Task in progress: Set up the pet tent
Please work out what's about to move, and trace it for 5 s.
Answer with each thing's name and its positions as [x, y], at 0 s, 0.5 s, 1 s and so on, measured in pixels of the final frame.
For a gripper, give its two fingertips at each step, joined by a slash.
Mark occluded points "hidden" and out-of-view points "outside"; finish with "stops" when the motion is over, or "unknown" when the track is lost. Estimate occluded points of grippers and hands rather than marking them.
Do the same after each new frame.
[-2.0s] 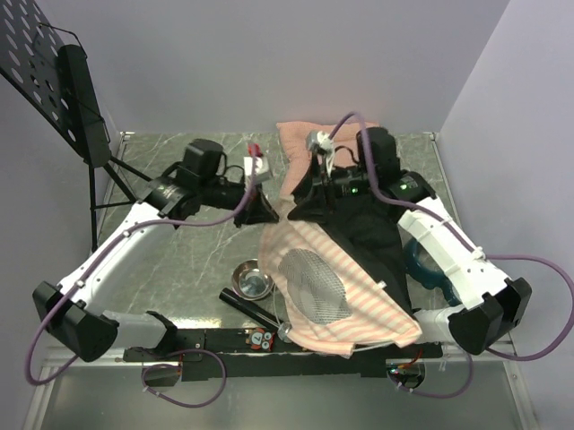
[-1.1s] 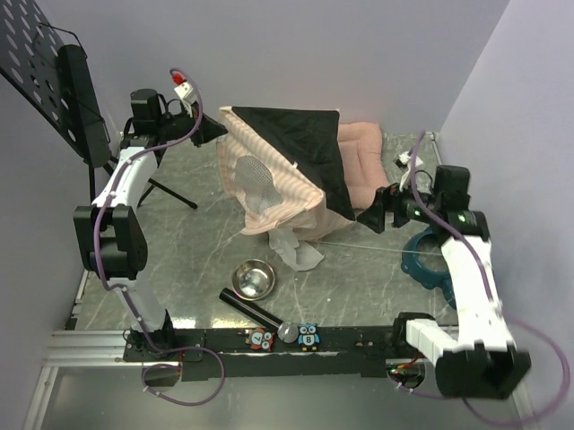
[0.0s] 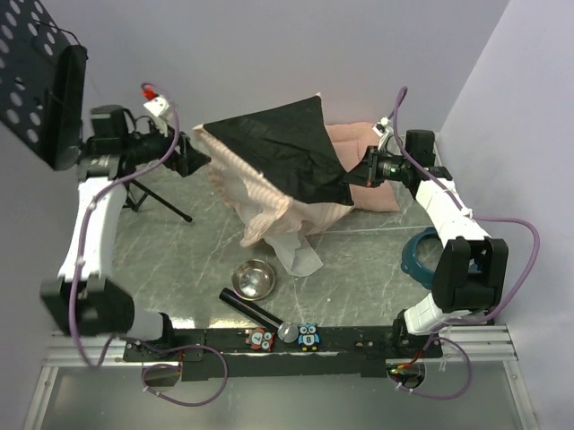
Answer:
pink striped pet tent: [276, 172] [279, 174] [281, 176] [283, 177] [289, 180] [284, 184] [275, 187] [273, 187] [272, 183] [270, 180] [268, 178]
thin white tent pole: [368, 230] [369, 236] [371, 243] [372, 249] [378, 252] [388, 241] [401, 228] [406, 223] [401, 204] [396, 185] [391, 172]
black music stand: [65, 116] [73, 196] [81, 276] [89, 356] stops
robot's left gripper: [191, 140]/[211, 158] [277, 124]/[285, 163] [253, 141]/[258, 172] [218, 150]/[226, 177] [276, 162]/[278, 195] [222, 108]/[235, 145] [330, 174]/[330, 211] [318, 190]/[318, 190] [303, 175]/[303, 175] [304, 166]/[304, 166] [301, 159]/[301, 159]
robot's right gripper: [341, 179]/[341, 179] [330, 186]/[330, 186] [332, 190]/[332, 190] [338, 192]/[338, 192] [336, 192]/[336, 192] [337, 186]/[337, 186] [334, 185]/[334, 185] [331, 191]/[333, 190] [333, 211]/[350, 191] [331, 209]/[349, 192] [329, 198]/[350, 185]

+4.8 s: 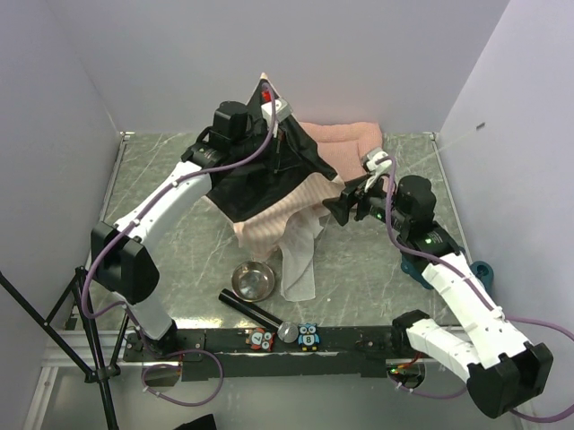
pink striped pet tent: [269, 177] [265, 179] [261, 180] [257, 183] [252, 190] [248, 197] [251, 199] [257, 206] [259, 207] [256, 203] [225, 184]
thin white tent pole: [393, 172] [388, 173] [384, 175] [376, 173] [362, 166] [349, 159] [342, 157] [342, 171] [342, 173] [339, 185] [310, 199]
robot's left gripper: [303, 161]/[303, 161] [297, 157]/[297, 157] [294, 158]/[294, 158] [304, 144]/[307, 174] [316, 169]/[314, 197] [315, 180]/[315, 180] [300, 167]/[300, 167] [301, 171]/[301, 171] [301, 171]/[301, 171] [302, 166]/[302, 166] [289, 154]/[289, 154]
robot's right gripper: [324, 199]/[345, 183] [330, 196]/[350, 185] [330, 185]/[330, 185] [327, 191]/[327, 191] [327, 192]/[327, 192] [325, 200]/[337, 185] [355, 173]/[380, 151] [352, 101]/[378, 75] [354, 60]/[362, 48] [344, 70]/[344, 70] [331, 157]/[331, 157]

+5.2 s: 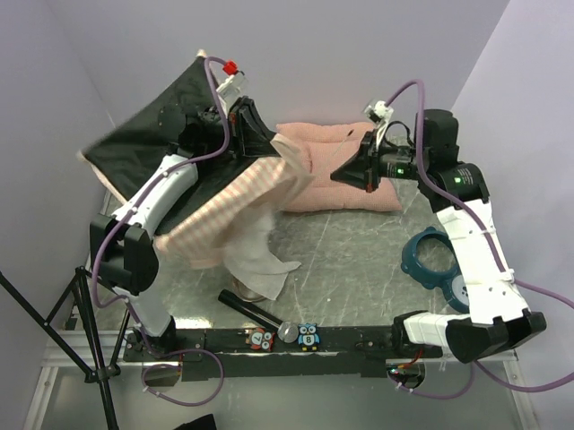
pink striped pet tent: [197, 170] [286, 204] [254, 213] [262, 211] [262, 213] [251, 212] [242, 197] [242, 186] [243, 180] [244, 176] [245, 174]
thin white tent pole: [283, 202] [345, 171] [333, 201] [345, 200] [344, 206] [332, 216] [319, 215] [312, 215] [310, 214] [308, 212] [306, 211]
robot's left gripper: [286, 152]/[286, 152] [291, 149]/[291, 149] [292, 152]/[292, 152] [296, 156]/[296, 156] [297, 157]/[297, 157] [291, 151]/[291, 151] [287, 143]/[287, 143] [288, 141]/[288, 141] stops
robot's right gripper: [330, 176]/[330, 176] [326, 181]/[331, 170] [333, 149]/[347, 118] [320, 126]/[331, 106] [313, 122]/[313, 122] [309, 156]/[309, 156] [306, 170]/[306, 170] [298, 184]/[298, 184] [298, 187]/[298, 187] [296, 187]/[296, 187] [293, 188]/[293, 188]

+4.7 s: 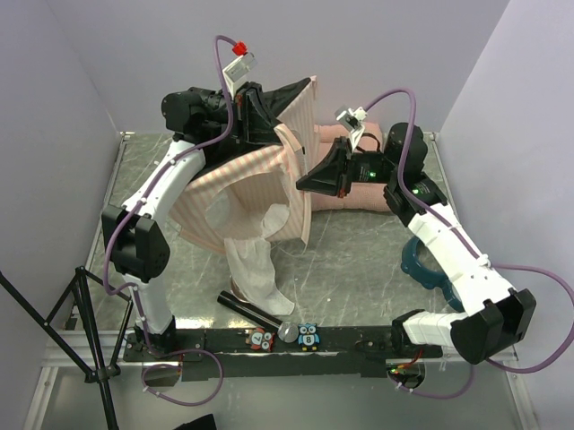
pink striped pet tent: [244, 175] [245, 174] [244, 188] [238, 210] [239, 209] [240, 209] [236, 188] [240, 178] [241, 175] [243, 172] [243, 179]
thin white tent pole: [308, 211] [306, 211] [313, 217] [318, 223] [320, 216] [322, 210] [313, 206] [307, 207] [304, 207] [302, 206] [304, 212]
steel pet bowl: [251, 281] [251, 281] hidden hidden hidden hidden [240, 295] stops
robot's left gripper: [288, 138]/[288, 138] [290, 139]/[290, 139] [290, 139]/[290, 139] [280, 153]/[280, 153] [280, 153]/[280, 153] [281, 153]/[281, 153] [281, 134]/[281, 134] [283, 135]/[283, 135] [284, 135]/[284, 135] [284, 135]/[284, 135] [288, 141]/[288, 141]
robot's right gripper: [296, 187]/[296, 187] [292, 189]/[292, 189] [292, 190]/[292, 190] [296, 173]/[296, 173] [302, 146]/[302, 142] [303, 131]/[303, 131] [298, 159]/[298, 159] [296, 167]/[296, 167] [292, 175]/[292, 175] [292, 177]/[292, 177] [291, 181]/[291, 181]

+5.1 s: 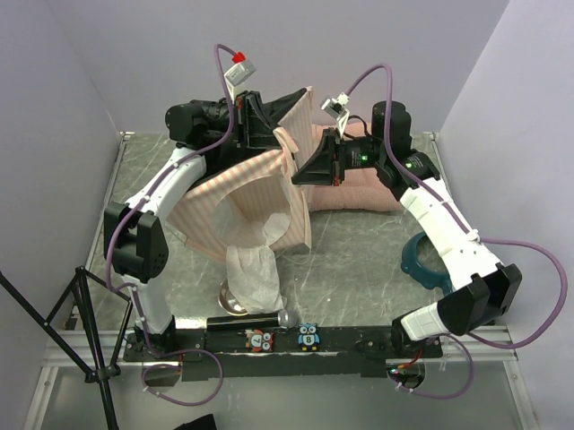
pink striped pet tent: [243, 180] [243, 180] [242, 188] [241, 202] [239, 217] [237, 224] [232, 220] [229, 217] [239, 197] [258, 164] [265, 135]
thin white tent pole: [305, 213] [305, 214] [306, 219] [308, 230] [311, 240] [310, 245] [305, 242] [300, 238] [304, 208] [319, 158] [334, 92]
steel pet bowl: [240, 295] [240, 295] [239, 295] [236, 296] [233, 297] [227, 298] [217, 299] [210, 298] stops
robot's left gripper: [288, 142]/[288, 142] [287, 144]/[287, 144] [286, 144]/[286, 144] [288, 153]/[288, 153] [290, 157]/[289, 158] [258, 100]/[263, 131] [308, 184]/[294, 218] [311, 231]/[294, 237] [296, 199]/[296, 199] [273, 71]/[273, 71] [254, 75]/[254, 75]
robot's right gripper: [291, 182]/[291, 182] [293, 184]/[293, 184] [295, 183]/[295, 183] [296, 186]/[296, 186] [297, 183]/[297, 183] [301, 182]/[301, 182] [296, 169]/[296, 169] [294, 165]/[294, 165] [308, 143]/[313, 146] [370, 105]/[388, 106] [344, 137]/[362, 139]

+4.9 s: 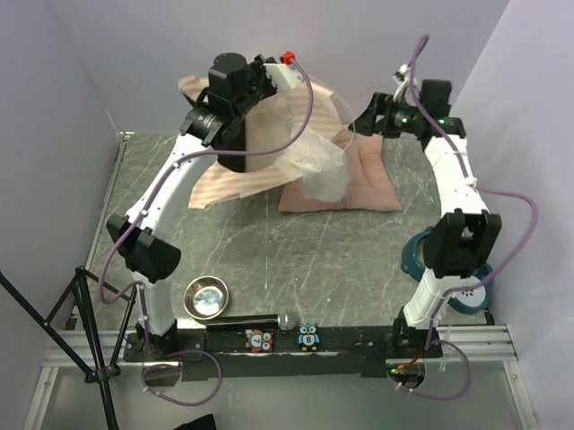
pink striped pet tent: [266, 139] [260, 118] [247, 79] [243, 79] [236, 79] [224, 83] [190, 95] [179, 98] [198, 120] [218, 141] [227, 144]
thin white tent pole: [341, 103] [301, 41] [246, 13] [237, 11] [235, 12] [233, 14] [218, 32] [213, 37] [211, 46] [214, 71] [215, 73]
pink cushion: [337, 167] [341, 166] [341, 168] [340, 169] [340, 169] [340, 170] [341, 184] [328, 212] [315, 233] stops
robot's left gripper: [260, 63]/[260, 63] [203, 68]/[203, 68] [181, 48]/[181, 48] [168, 64]/[168, 64] [164, 44]/[164, 44] [154, 24]/[154, 24] [148, 38]/[148, 38] [140, 17]/[140, 17] [140, 89]/[140, 89] [151, 137]/[151, 136] [166, 149]/[177, 146]
robot's right gripper: [350, 129]/[369, 131] [359, 129]/[372, 133] [351, 136]/[370, 134] [324, 186]/[337, 182] [338, 219]/[340, 219] [332, 181]/[347, 166] [338, 208]/[340, 206] [326, 235]/[326, 235] [310, 230]/[315, 213] [273, 125]/[288, 111] [265, 151]/[278, 142]

